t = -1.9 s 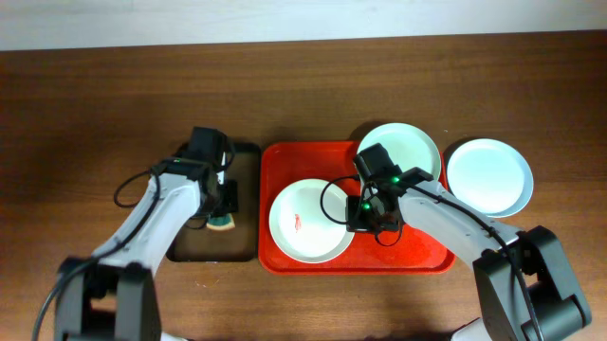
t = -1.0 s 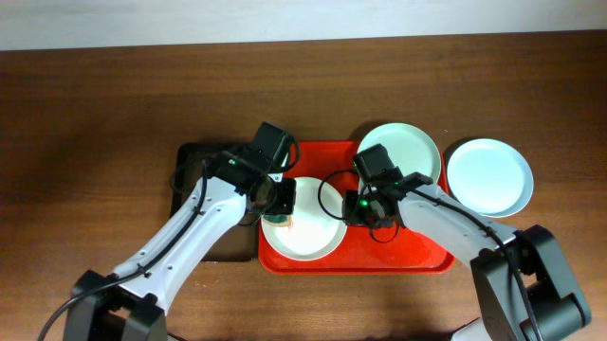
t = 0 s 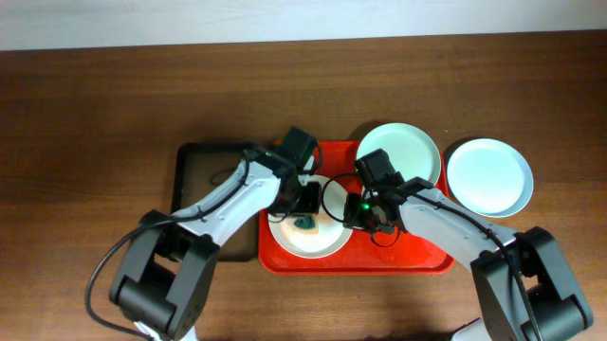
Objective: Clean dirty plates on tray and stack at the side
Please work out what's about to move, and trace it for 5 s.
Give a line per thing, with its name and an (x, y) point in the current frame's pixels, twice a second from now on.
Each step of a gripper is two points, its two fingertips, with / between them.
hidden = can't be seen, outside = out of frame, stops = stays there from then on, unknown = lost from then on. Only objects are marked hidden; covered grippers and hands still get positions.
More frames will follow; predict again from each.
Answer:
green and yellow sponge: (304, 216) (301, 212) (293, 208) (301, 219) (264, 219) (227, 220) (220, 220) stops
white plate: (310, 216) (311, 216) (311, 216) (312, 217) (312, 217) (312, 217) (310, 208) (267, 174) (241, 143) (213, 120) (205, 108)
robot's left gripper: (309, 211)/(309, 211) (301, 212)/(301, 212) (290, 207)/(290, 207) (312, 216)/(312, 216) (219, 210)/(219, 210) (174, 185)/(213, 175) (140, 196)/(188, 176) stops
robot's right gripper: (351, 221)/(351, 221) (352, 222)/(352, 222) (352, 223)/(352, 223) (352, 224)/(352, 224) (352, 224)/(352, 224) (344, 223)/(358, 226) (353, 225)/(354, 225) (312, 170)/(312, 170) (293, 136)/(293, 136) (240, 116)/(240, 116) (232, 93)/(232, 93)

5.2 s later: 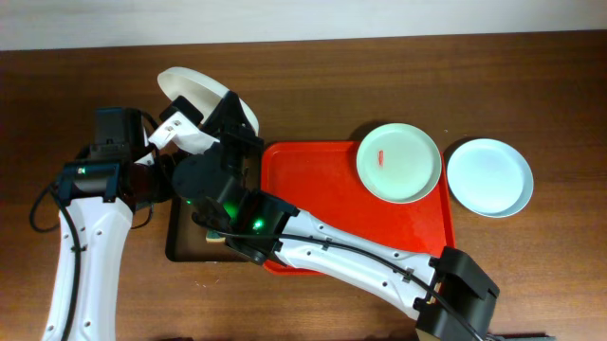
white plate: (208, 104) (246, 133) (414, 122) (493, 160) (490, 176) stops
pale green plate: (398, 163) (398, 163) (398, 163) (398, 163) (398, 163) (398, 163) (398, 163) (392, 177) (353, 195) (351, 196) (344, 198)
robot's right gripper: (232, 94)/(232, 93) (276, 130)/(276, 129) (469, 128)/(469, 129) (530, 200)/(532, 202) (449, 175)/(478, 188) (359, 188)/(379, 186) (355, 180)/(371, 177) (353, 182)/(353, 182) (303, 214)/(315, 211) (372, 185)/(401, 188) (383, 208)/(383, 208)

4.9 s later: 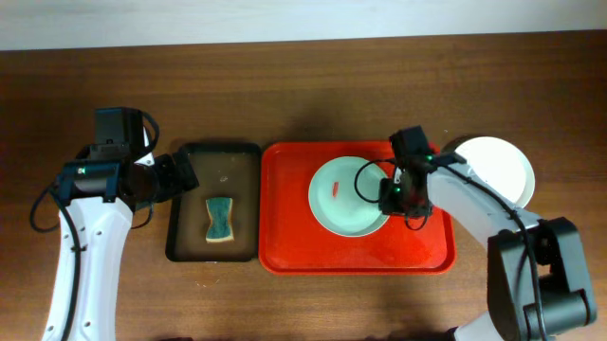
green and yellow sponge: (220, 220) (220, 220) (220, 220) (220, 220) (220, 220) (220, 220) (220, 220) (220, 220) (220, 221) (220, 223) (214, 204)
pale green plate: (351, 196) (333, 202) (333, 202) (333, 202) (333, 202) (333, 202) (333, 202) (333, 202) (332, 203) (330, 204) (324, 207)
robot's left gripper: (141, 196)/(188, 176) (141, 196)/(188, 176) (141, 196)/(188, 176) (141, 196)/(188, 176) (140, 191)/(188, 171) (195, 191)/(223, 183) (203, 212)/(225, 208) (203, 211)/(229, 206) (205, 217)/(229, 213) (213, 219)/(227, 217) (211, 192)/(211, 192)
robot's right gripper: (387, 208)/(396, 209) (351, 205)/(388, 210) (351, 205)/(388, 210) (351, 205)/(388, 210) (351, 205)/(388, 210) (355, 185)/(390, 194) (354, 177)/(389, 186) (372, 205)/(380, 207) (372, 209)/(372, 209) (372, 210)/(372, 210) (363, 212)/(364, 212)

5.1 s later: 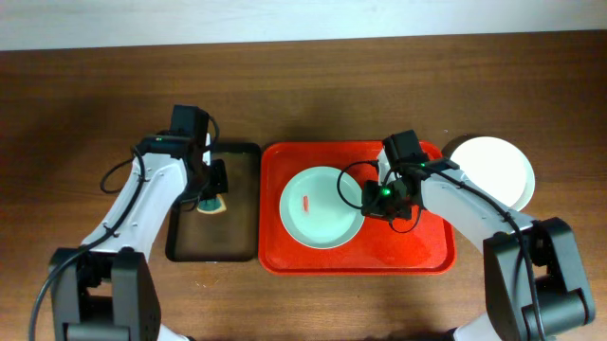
green and yellow sponge: (211, 197) (218, 208) (219, 225) (263, 205) (284, 210) (285, 202) (286, 194) (291, 215) (293, 219) (281, 210) (298, 223)
pale green plate: (322, 207) (321, 209) (316, 210) (314, 211) (309, 214) (309, 215) (309, 215) (308, 216) (302, 219) (301, 221) (300, 224)
robot's left gripper: (211, 191)/(211, 191) (218, 203)/(218, 203) (222, 224)/(222, 224) (266, 188)/(266, 188) (287, 203)/(287, 203) (303, 214)/(303, 214) (284, 182)/(284, 182) (291, 210)/(291, 210) (303, 218)/(303, 218) (283, 205)/(283, 205) (303, 217)/(303, 217)
robot's right gripper: (363, 212)/(363, 212) (362, 208)/(373, 210) (358, 214)/(358, 214) (357, 215)/(357, 215) (351, 219)/(351, 219) (352, 219)/(352, 219) (352, 219)/(352, 219) (351, 219)/(351, 219) (343, 224)/(343, 224) stops

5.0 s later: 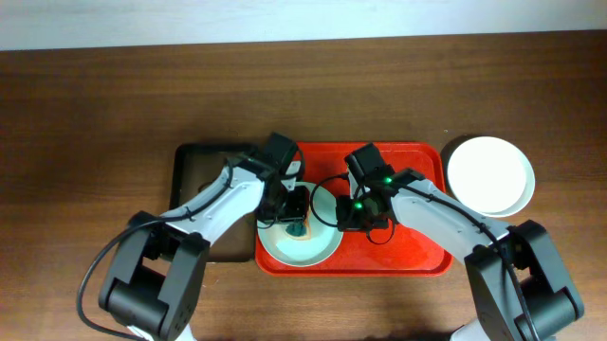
green and yellow sponge: (298, 223) (274, 210) (249, 197) (224, 212) (225, 187) (252, 196) (279, 206) (280, 214) (244, 217) (207, 221) (200, 222)
robot's left gripper: (303, 217)/(303, 217) (228, 181)/(228, 181) (250, 190)/(250, 190) (224, 208)/(224, 208) (226, 180)/(226, 180) (295, 208)/(295, 208) (304, 221)/(304, 221) (275, 185)/(275, 185) (190, 194)/(190, 194) (198, 210)/(214, 205) (135, 159)/(189, 142)
robot's right gripper: (342, 224)/(342, 224) (342, 224)/(342, 224) (342, 224)/(342, 224) (341, 223)/(342, 223) (341, 222)/(342, 222) (341, 222)/(342, 222) (342, 222)/(342, 222) (334, 222)/(349, 222) (341, 222)/(342, 222) (326, 222)/(355, 222) (334, 223)/(348, 223)

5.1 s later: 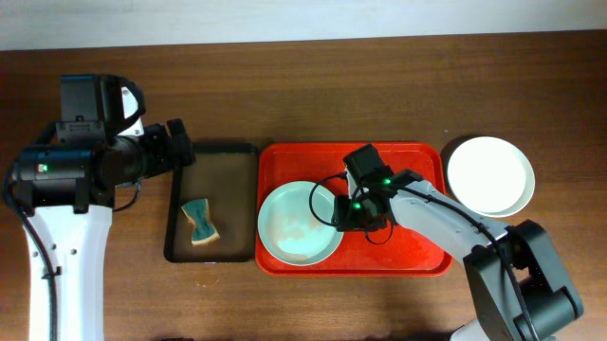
pale green plate: (301, 224) (303, 179) (249, 172) (219, 128) (225, 100) (225, 100) (313, 125) (402, 149) (490, 173) stops
robot's right gripper: (333, 223)/(348, 223) (345, 179)/(346, 179) (290, 169)/(290, 169) (261, 117)/(261, 117) (259, 92)/(259, 92) (258, 93)/(259, 92) (280, 149)/(280, 149) (457, 136)/(457, 136) (527, 200)/(530, 203) (452, 193)/(469, 198) (411, 196)/(451, 194)

